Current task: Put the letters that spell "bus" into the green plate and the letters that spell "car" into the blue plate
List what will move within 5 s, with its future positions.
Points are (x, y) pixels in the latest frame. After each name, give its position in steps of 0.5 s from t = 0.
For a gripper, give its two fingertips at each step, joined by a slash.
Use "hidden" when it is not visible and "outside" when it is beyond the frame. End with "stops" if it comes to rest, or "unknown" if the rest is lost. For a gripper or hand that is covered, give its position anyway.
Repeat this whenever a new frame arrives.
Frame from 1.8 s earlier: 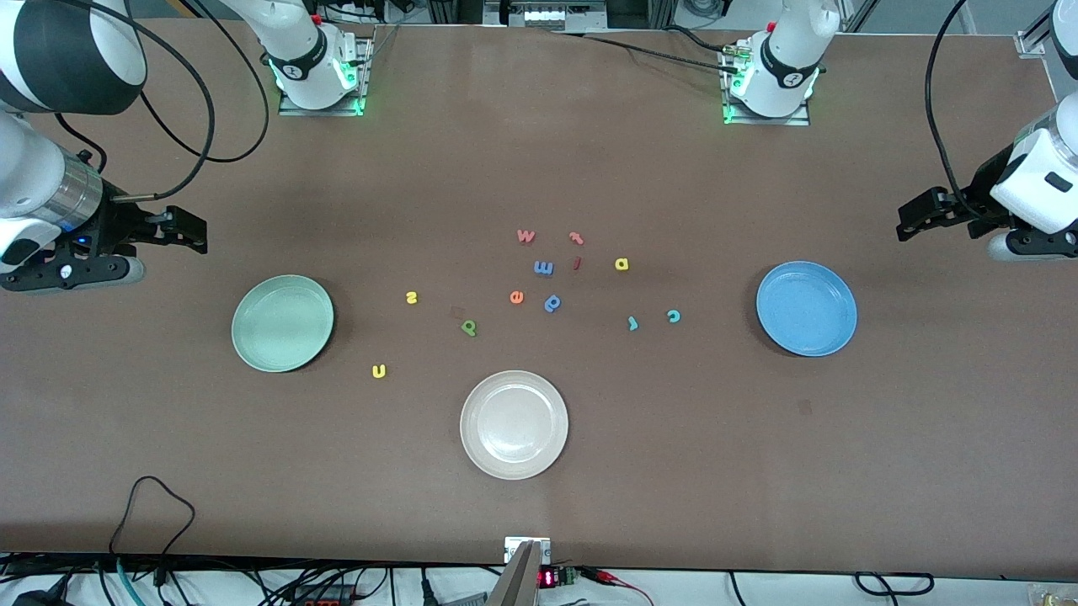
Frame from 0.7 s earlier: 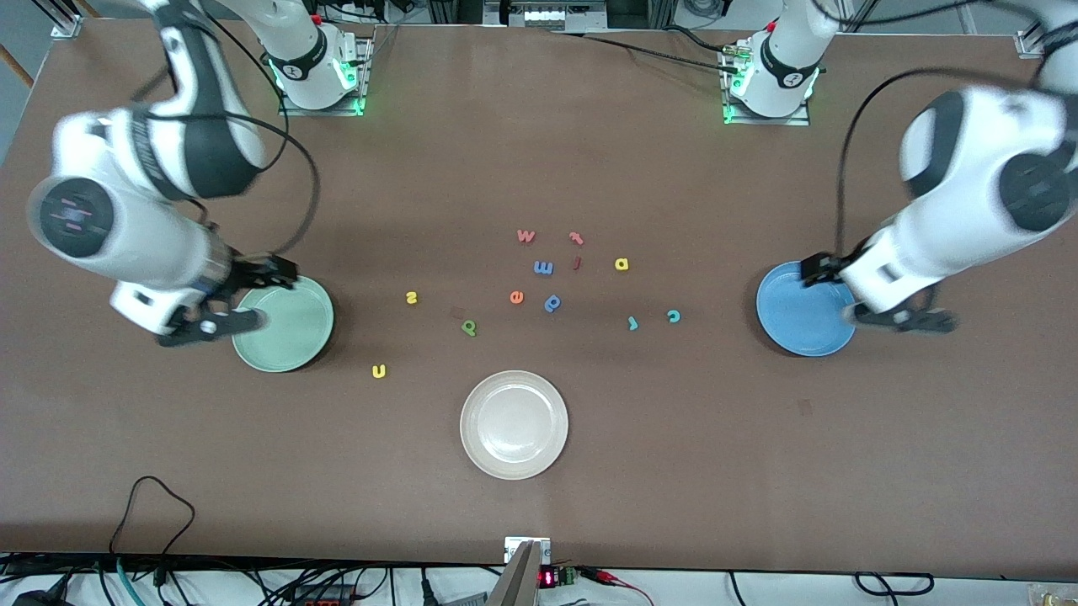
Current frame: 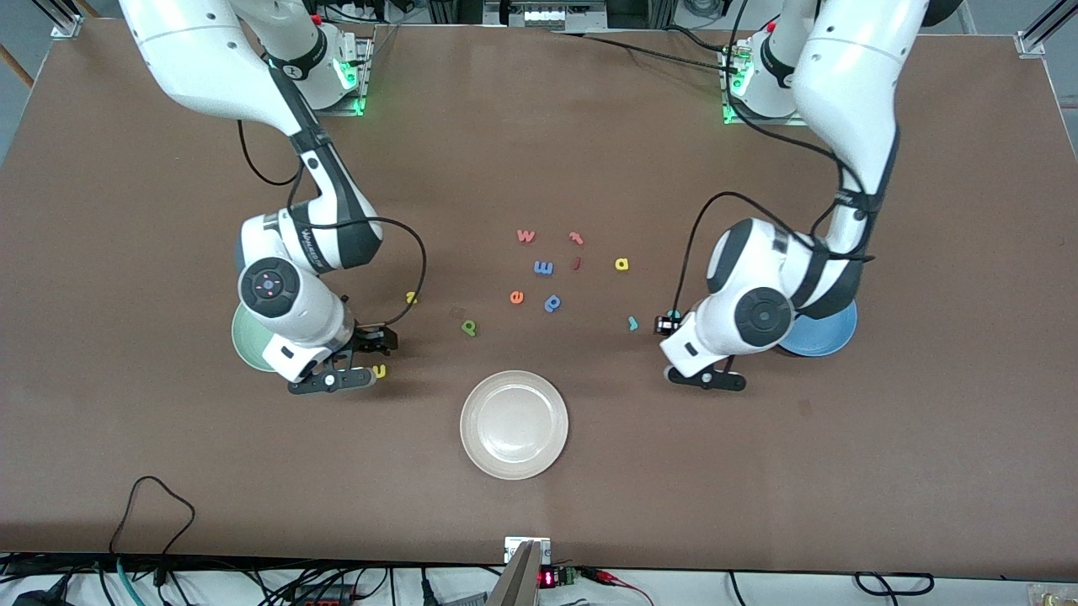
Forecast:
yellow letter u: (379, 370) (379, 370) (379, 370) (379, 370) (379, 370) (379, 370) (379, 370) (345, 362) (281, 336) (274, 324) (286, 322)
robot's left gripper: (663, 330)/(696, 334) (636, 337)/(665, 337) (627, 330)/(655, 330) (627, 329)/(652, 328) (624, 325)/(646, 324) (630, 325)/(638, 325) (707, 321)/(716, 320) (816, 315)/(825, 315) (799, 311)/(808, 311) (767, 322)/(806, 327) (682, 313)/(714, 317)
robot's right gripper: (337, 358)/(384, 352) (349, 372)/(394, 368) (357, 370)/(396, 367) (363, 372)/(393, 370) (368, 372)/(392, 370) (373, 373)/(389, 371) (373, 373)/(389, 372) (349, 366)/(365, 364) (262, 331)/(278, 328) (264, 320)/(280, 317) (264, 322)/(305, 313)

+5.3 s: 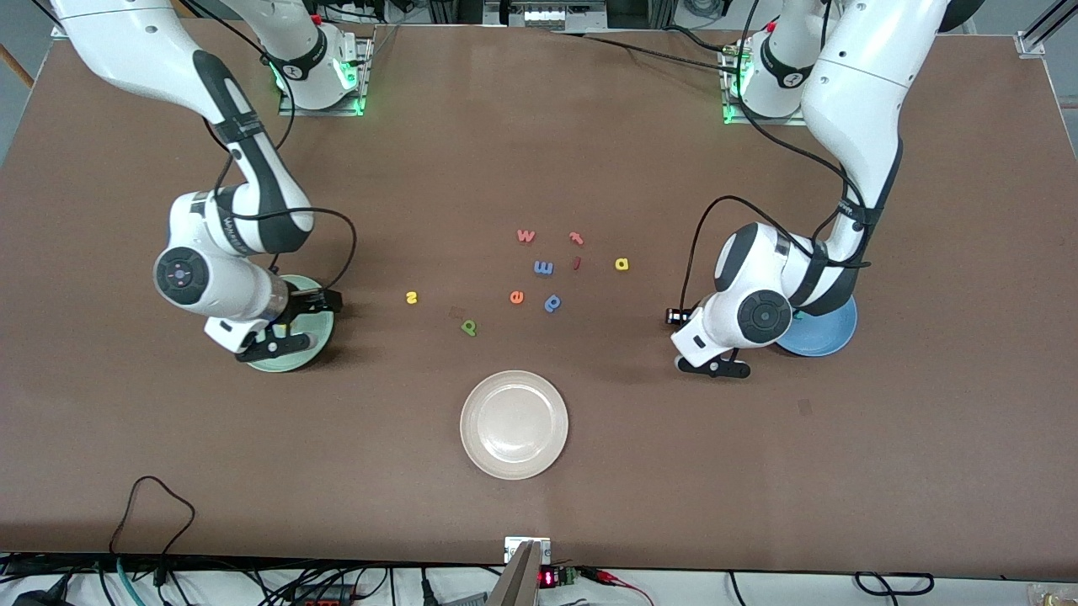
yellow letter s: (411, 298) (411, 298) (411, 298) (411, 298) (411, 298) (411, 298) (411, 298) (411, 298) (411, 298) (407, 300) (383, 309)
robot's left gripper: (675, 319)/(705, 322) (674, 321)/(701, 323) (664, 316)/(690, 316) (673, 315)/(684, 316) (681, 309)/(691, 309) (785, 311)/(796, 311) (802, 302)/(813, 301) (811, 304)/(821, 303) (803, 305)/(838, 305) (733, 288)/(773, 294) (628, 274)/(666, 276)
robot's right gripper: (293, 318)/(337, 308) (365, 303)/(409, 297) (396, 296)/(433, 292) (399, 305)/(427, 301) (405, 308)/(430, 304) (400, 305)/(425, 301) (399, 304)/(424, 300) (399, 301)/(423, 300) (406, 299)/(422, 299) (409, 298)/(419, 298) (379, 307)/(390, 306)

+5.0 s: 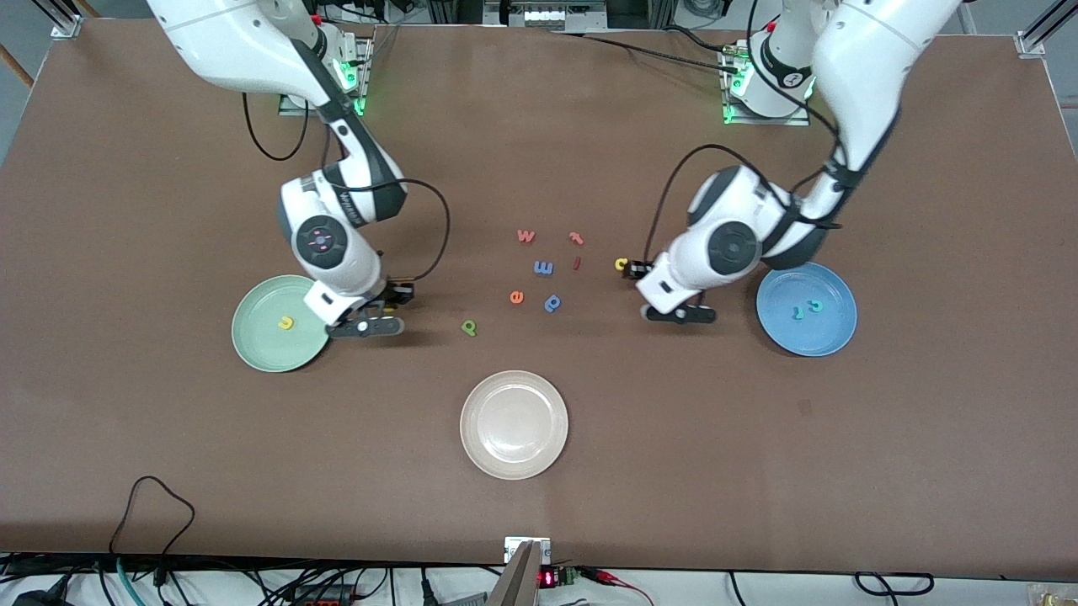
yellow letter s: (389, 308) (303, 318) hidden hidden (298, 315) stops
yellow letter a: (622, 264) hidden hidden hidden hidden hidden hidden hidden hidden (770, 315) (770, 315)
robot's left gripper: (633, 276)/(671, 277) (593, 260)/(632, 262) (604, 263)/(640, 267) (606, 262)/(637, 265) (614, 263)/(629, 265) (620, 265)/(635, 266) (702, 281)/(720, 280) (771, 297)/(788, 295) (777, 308)/(793, 307) (780, 314)/(806, 313) (803, 346)/(856, 345)
robot's right gripper: (383, 306)/(394, 305) (294, 316)/(305, 315) (281, 319)/(308, 314) (336, 314)/(381, 309) (408, 309)/(436, 303) (434, 321)/(461, 312) (447, 330)/(473, 319) (450, 330)/(475, 318) (456, 328)/(480, 317) (458, 332)/(481, 321) (463, 332)/(475, 326)

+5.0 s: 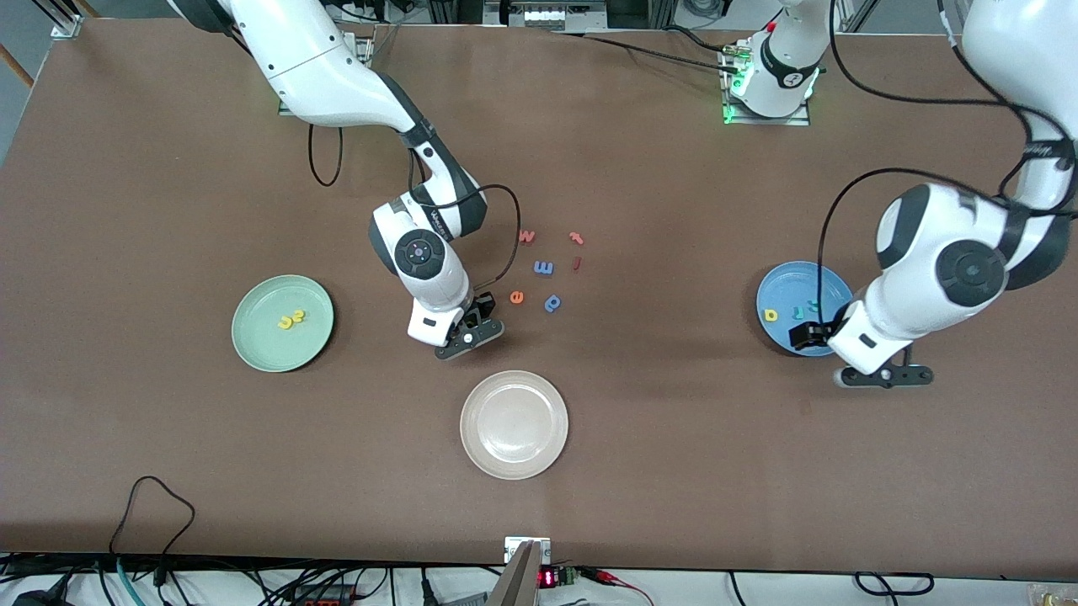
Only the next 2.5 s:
robot's left gripper: (799, 345)/(851, 344) (860, 351)/(922, 354) (926, 324)/(993, 320) (905, 280)/(970, 277) (905, 271)/(970, 268) (918, 272)/(983, 267)
robot's right gripper: (462, 332)/(476, 326) (455, 338)/(467, 332) (346, 332)/(360, 327) (277, 310)/(291, 306) (211, 312)/(261, 300) (136, 270)/(200, 258)

